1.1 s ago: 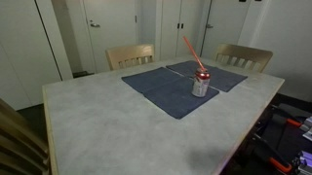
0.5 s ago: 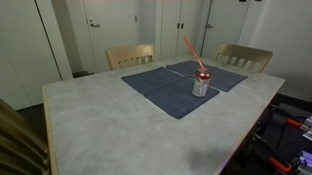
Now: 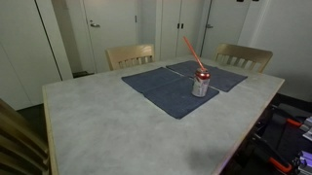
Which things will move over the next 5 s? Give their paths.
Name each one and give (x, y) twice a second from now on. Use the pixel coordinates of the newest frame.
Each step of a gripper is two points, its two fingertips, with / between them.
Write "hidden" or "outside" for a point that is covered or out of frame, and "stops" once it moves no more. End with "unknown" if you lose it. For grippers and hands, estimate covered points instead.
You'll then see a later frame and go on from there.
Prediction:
gripper: outside/(240, 1) (238, 4)/(227, 5) (221, 18)/(211, 19) (213, 27)/(205, 29) (210, 35)/(202, 36) (201, 40)/(193, 42) (198, 44)/(189, 46) (196, 48)/(187, 50) (192, 50)/(187, 51) (188, 50)/(187, 51) (188, 50)/(187, 50)

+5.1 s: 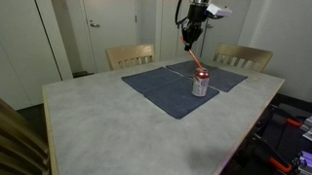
orange straw: (194, 57) (196, 54) (199, 50) (198, 48) (194, 49) (193, 50) (191, 45) (189, 51) (184, 65) (178, 77) (171, 91)
silver and red soda can: (200, 83) (204, 82) (208, 81) (203, 79) (198, 83) stops
gripper: (188, 50)/(187, 50) (189, 47)/(188, 47) (193, 39)/(192, 39) (192, 35)/(191, 35) (190, 38)/(188, 37) (190, 40)/(189, 40) (189, 30)/(187, 30) (185, 36)/(183, 36) (177, 56)/(176, 56) (167, 68)/(166, 68) (163, 72)/(161, 73)

